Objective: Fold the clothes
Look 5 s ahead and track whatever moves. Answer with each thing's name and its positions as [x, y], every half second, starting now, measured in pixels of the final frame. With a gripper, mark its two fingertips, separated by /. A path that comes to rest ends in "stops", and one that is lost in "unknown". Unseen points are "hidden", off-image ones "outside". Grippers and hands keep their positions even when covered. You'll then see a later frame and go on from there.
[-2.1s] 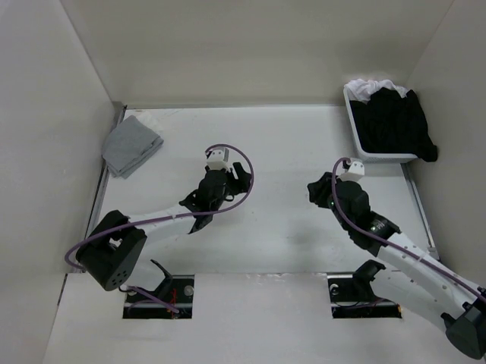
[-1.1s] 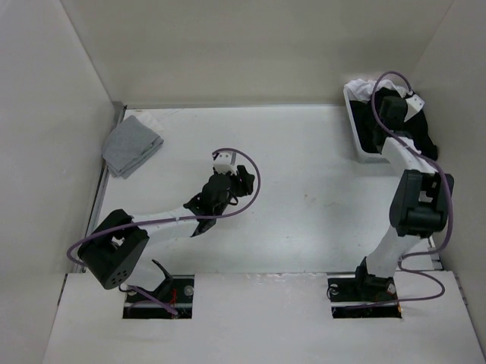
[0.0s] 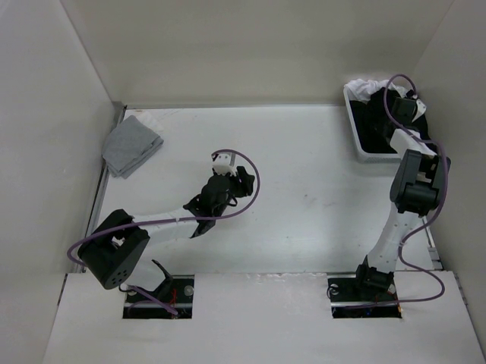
black tank top: [393, 124] [374, 127] [294, 154] [260, 193] [260, 193] [260, 193] [258, 194] [253, 192] [250, 183] [244, 158] [225, 153]
robot's left gripper: [240, 175]/[253, 176] [237, 175]/[249, 176] [199, 158]/[211, 155] [198, 179]/[210, 175] [218, 213]/[228, 212] [221, 230]/[234, 229] [228, 220]/[230, 220] [204, 154]/[206, 154] [203, 115]/[207, 115] [219, 116]/[222, 115] [161, 94]/[164, 94]
robot's right gripper: [382, 130]/[382, 130] [389, 78]/[389, 78] [325, 88]/[325, 88] [278, 128]/[282, 130] [263, 220]/[268, 219] [260, 240]/[268, 239] [259, 227]/[259, 227] [298, 166]/[298, 166] [298, 108]/[298, 108] [277, 111]/[277, 111] [341, 91]/[341, 91]

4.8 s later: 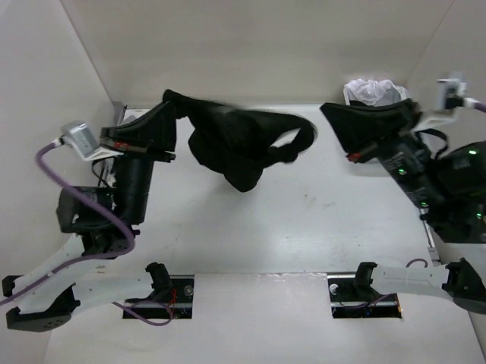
black tank top: [239, 139] [201, 178] [207, 180] [213, 182] [214, 182] [199, 174] [201, 169] [209, 172] [211, 174] [207, 175] [206, 183]
robot's left gripper: [172, 97]/[175, 97] [192, 92]/[197, 92] [205, 99]/[209, 99] [211, 102]/[216, 102] [208, 103]/[213, 103] [177, 90]/[181, 90] [195, 95]/[200, 96] [190, 94]/[195, 95] [196, 95]/[201, 96] [192, 97]/[197, 97] [143, 83]/[147, 83]
robot's right gripper: [321, 99]/[321, 99] [294, 101]/[294, 101] [232, 225]/[241, 217] [230, 217]/[241, 206] [232, 213]/[232, 213] [247, 221]/[248, 217] [225, 217]/[237, 208] [224, 234]/[234, 222] [218, 233]/[230, 223] [222, 213]/[222, 213] [248, 232]/[248, 232]

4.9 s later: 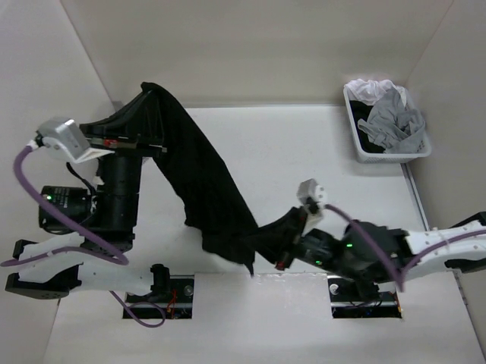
black tank top: [204, 180] [225, 201] [241, 194] [247, 173] stops
robot's left gripper: [151, 87]/[156, 87] [187, 87]/[192, 87] [217, 75]/[229, 75] [201, 144]/[204, 144] [181, 205]/[190, 201] [182, 213]/[189, 210] [181, 217]/[188, 213] [178, 217]/[184, 213] [182, 213]/[185, 212] [186, 196]/[188, 195] [177, 198]/[178, 196]
robot's right gripper: [238, 234]/[238, 234] [258, 184]/[258, 184] [273, 137]/[276, 138] [273, 170]/[273, 170] [281, 197]/[281, 197] [282, 203]/[282, 203] [280, 204]/[280, 204] [280, 204]/[284, 204] [279, 204]/[283, 204] [293, 212]/[300, 213] [297, 221]/[305, 224]

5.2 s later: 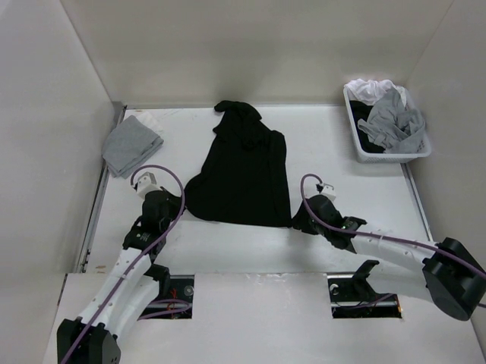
black tank top: [242, 173] [243, 170] [244, 167] [249, 163] [243, 180] [241, 186] [243, 173] [245, 162] [243, 161] [242, 151] [245, 143]
robot's left gripper: [179, 200]/[181, 198] [181, 199]/[183, 197] [182, 196]/[184, 195] [120, 123]/[121, 122] [134, 78]/[136, 77] [168, 77]/[170, 75] [147, 66]/[149, 64] [166, 184]/[168, 182] [176, 188]/[178, 186] [191, 99]/[193, 97] [183, 147]/[189, 142]
robot's right gripper: [292, 220]/[300, 222] [289, 221]/[293, 223] [291, 213]/[291, 213] [360, 120]/[360, 120] [332, 83]/[332, 83] [304, 59]/[304, 59] [329, 68]/[329, 68] [294, 218]/[294, 218] [293, 221]/[293, 221] [299, 112]/[299, 112] [294, 145]/[294, 145]

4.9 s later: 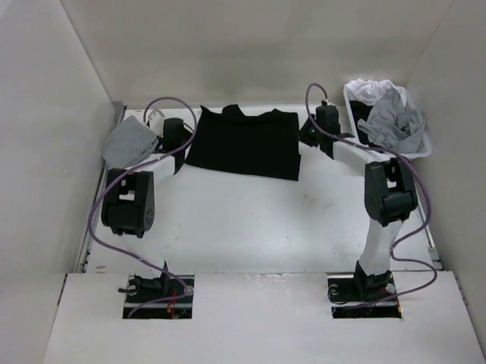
black tank top: [245, 143] [245, 143] [245, 143] [245, 143] [245, 145] [241, 158] [235, 188] [235, 192] [239, 169] [239, 181] [238, 183]
robot's left gripper: [184, 138]/[189, 132] [181, 172]/[187, 164] [186, 165]/[187, 161] [186, 163]/[187, 161] [186, 163]/[187, 161] [170, 139]/[171, 137] [139, 134]/[140, 133] [180, 146]/[181, 144] [177, 138]/[178, 136] [174, 164]/[175, 162] [166, 188]/[169, 183]
robot's right gripper: [295, 136]/[296, 136] [291, 167]/[292, 167] [293, 177]/[298, 179] [296, 177]/[302, 181] [297, 177]/[297, 177] [308, 154]/[308, 154] [331, 153]/[331, 153] [299, 151]/[299, 151] [305, 145]/[305, 145] [304, 189]/[304, 189] [298, 202]/[305, 205]

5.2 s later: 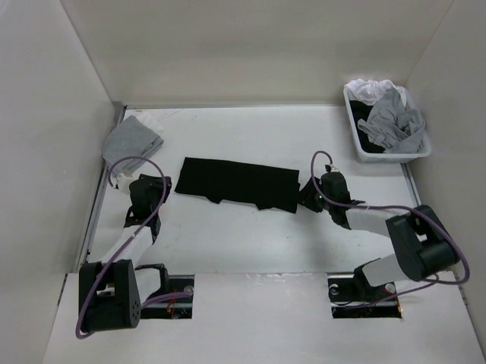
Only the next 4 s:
black tank top: [238, 184] [241, 183] [255, 185] [247, 184] stops
robot's left gripper: [165, 183]/[168, 178] [197, 183]/[201, 179] [222, 184]/[226, 182] [188, 171]/[192, 167] [206, 177]/[211, 174] [222, 190]/[225, 187] [211, 185]/[216, 181] [186, 187]/[199, 180] [187, 192]/[201, 185]
robot's right gripper: [293, 198]/[299, 201] [295, 192]/[295, 192] [305, 164]/[305, 164] [228, 173]/[230, 173] [240, 177]/[240, 177] [249, 201]/[249, 201] [250, 197]/[253, 197] [285, 173]/[285, 173] [299, 180]/[299, 180]

